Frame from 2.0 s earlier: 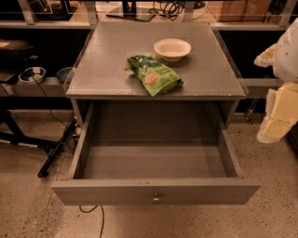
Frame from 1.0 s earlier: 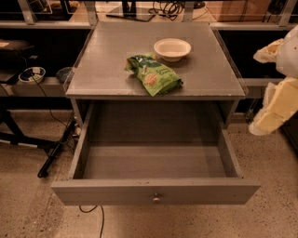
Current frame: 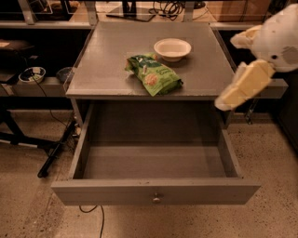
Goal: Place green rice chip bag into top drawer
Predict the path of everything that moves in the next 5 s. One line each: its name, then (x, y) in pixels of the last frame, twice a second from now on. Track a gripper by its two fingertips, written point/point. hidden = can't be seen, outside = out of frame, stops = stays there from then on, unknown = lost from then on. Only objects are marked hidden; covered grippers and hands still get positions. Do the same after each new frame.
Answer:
robot gripper with yellow fingers: (220, 105)/(232, 41) (200, 96)/(221, 35) (184, 90)/(212, 32) (177, 86)/(205, 30) (162, 78)/(189, 28) (158, 76)/(186, 30) (153, 76)/(182, 33) (147, 76)/(175, 37) (146, 79)/(170, 43) (145, 82)/(168, 48) (144, 85)/(166, 52)

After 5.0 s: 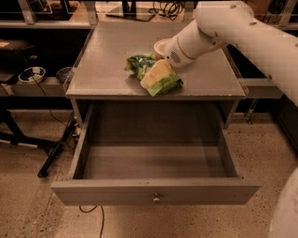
green rice chip bag: (154, 74) (154, 74) (154, 74) (154, 74) (153, 73) (153, 72) (153, 72) (153, 71) (158, 71) (166, 71) (175, 72)
robot gripper with yellow fingers: (144, 85)/(166, 52) (143, 88)/(166, 55) (144, 89)/(166, 57) (145, 88)/(164, 60) (147, 85)/(162, 63) (149, 82)/(159, 67) (150, 81)/(158, 68) (152, 80)/(159, 68) (157, 82)/(164, 70) (164, 85)/(171, 75) (172, 88)/(178, 79)

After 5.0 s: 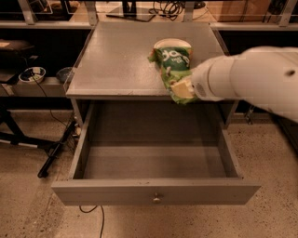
green rice chip bag: (175, 72) (174, 82) (173, 91) (171, 92) (164, 99) (161, 110) (163, 119) (162, 123) (164, 132) (165, 139) (166, 143)
robot gripper with yellow fingers: (172, 88)/(178, 79) (172, 96)/(178, 87) (172, 104)/(177, 94) (171, 105)/(176, 95) (169, 111)/(174, 99) (170, 122)/(173, 111) (171, 133)/(175, 121) (169, 138)/(174, 127) (169, 146)/(174, 136) (169, 153)/(174, 142) (169, 156)/(174, 146)

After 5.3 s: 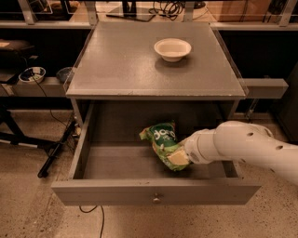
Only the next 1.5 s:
green rice chip bag: (166, 145) (168, 145) (169, 145) (169, 151)
robot gripper with yellow fingers: (169, 158)/(174, 148) (170, 157)/(175, 147) (170, 156)/(176, 146) (165, 165)/(184, 134)

